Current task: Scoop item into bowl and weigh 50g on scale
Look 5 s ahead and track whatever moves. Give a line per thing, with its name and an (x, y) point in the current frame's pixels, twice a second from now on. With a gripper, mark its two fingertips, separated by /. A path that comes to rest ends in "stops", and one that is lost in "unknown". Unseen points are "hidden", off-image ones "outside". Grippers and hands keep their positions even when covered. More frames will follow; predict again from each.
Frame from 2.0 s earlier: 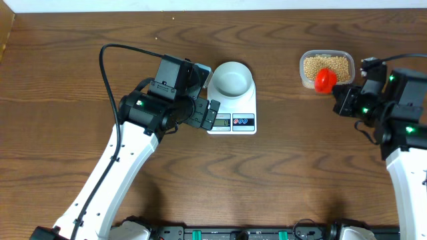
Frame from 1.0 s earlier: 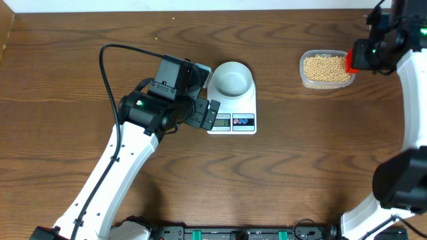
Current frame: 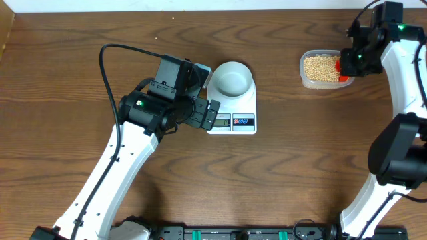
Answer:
red measuring scoop: (344, 68) (336, 71) (336, 70) (333, 70) (330, 71) (336, 66) (341, 60) (329, 53) (294, 56) (261, 65) (242, 72)
robot's right gripper: (343, 71)/(343, 71) (337, 72)/(337, 72) (344, 70)/(344, 70) (336, 77)/(336, 77) (335, 75)/(335, 75) (349, 73)/(349, 73) (355, 68)/(355, 68) (347, 62)/(347, 62) (308, 63)/(308, 63) (270, 73)/(270, 73) (252, 76)/(252, 76)

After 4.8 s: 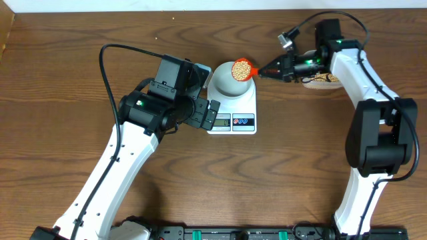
red measuring scoop: (246, 70) (238, 74) (237, 76) (239, 73) (238, 73) (236, 73) (238, 71) hidden hidden hidden (297, 37)
robot's right gripper: (258, 73)/(258, 73) (246, 77)/(246, 77) (245, 79)/(245, 79) (246, 77)/(246, 77) (243, 77)/(243, 77) (241, 80)/(241, 80) (243, 79)/(243, 79) (248, 69)/(248, 69) (248, 71)/(248, 71) (252, 68)/(252, 68) (311, 43)/(311, 43)

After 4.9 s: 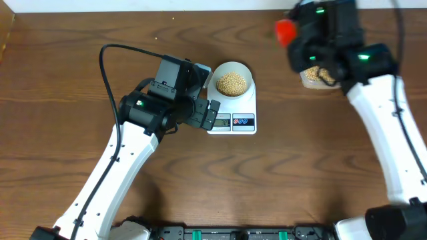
red measuring scoop: (289, 35) (331, 45) (353, 55) (346, 61) (340, 66) (337, 64) (335, 62) (326, 59) (290, 58) (257, 59) (243, 69)
robot's right gripper: (297, 44)/(297, 44) (357, 49)/(357, 49) (355, 58)/(355, 58) (351, 63)/(351, 63) (340, 70)/(340, 70) (330, 68)/(330, 68) (343, 66)/(343, 66) (342, 63)/(342, 63) (307, 60)/(307, 60) (269, 63)/(269, 63) (252, 74)/(252, 74)

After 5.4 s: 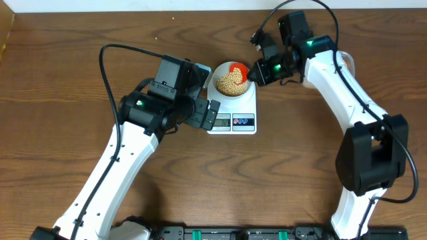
robot's right gripper: (249, 76)/(249, 76) (246, 76)/(246, 76) (244, 77)/(244, 77) (244, 76)/(244, 76) (244, 76)/(244, 76) (244, 76)/(244, 76) (244, 76)/(244, 76) (244, 76)/(244, 76) (245, 76)/(245, 76) (247, 73)/(247, 73) (254, 69)/(254, 69)

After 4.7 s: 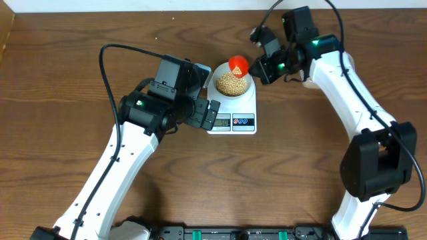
red measuring scoop: (241, 67) (243, 65) (265, 59) (287, 52) (300, 49) hidden hidden hidden hidden (330, 70) (331, 72)
robot's right gripper: (250, 71)/(250, 71) (253, 69)/(253, 69) (253, 69)/(253, 69) (274, 58)/(274, 58) (346, 56)/(346, 56) (346, 64)/(346, 64) (332, 66)/(332, 66) (338, 65)/(338, 65) (324, 70)/(324, 71) (319, 74)/(338, 87) (323, 66)/(352, 77)

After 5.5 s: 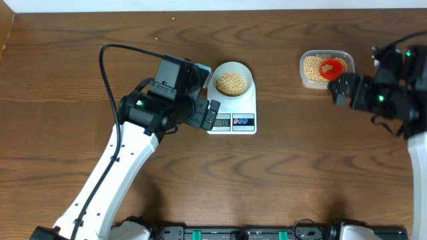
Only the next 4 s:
robot's left gripper: (186, 97)/(217, 111) (186, 97)/(217, 111) (186, 97)/(217, 111) (186, 97)/(217, 111) (186, 97)/(217, 111) (186, 97)/(217, 111) (186, 97)/(217, 111) (182, 99)/(213, 113) (150, 86)/(187, 97)
robot's right gripper: (329, 87)/(363, 94) (330, 123)/(366, 131) (349, 110)/(390, 117) (337, 124)/(376, 129) (328, 131)/(364, 134) stops

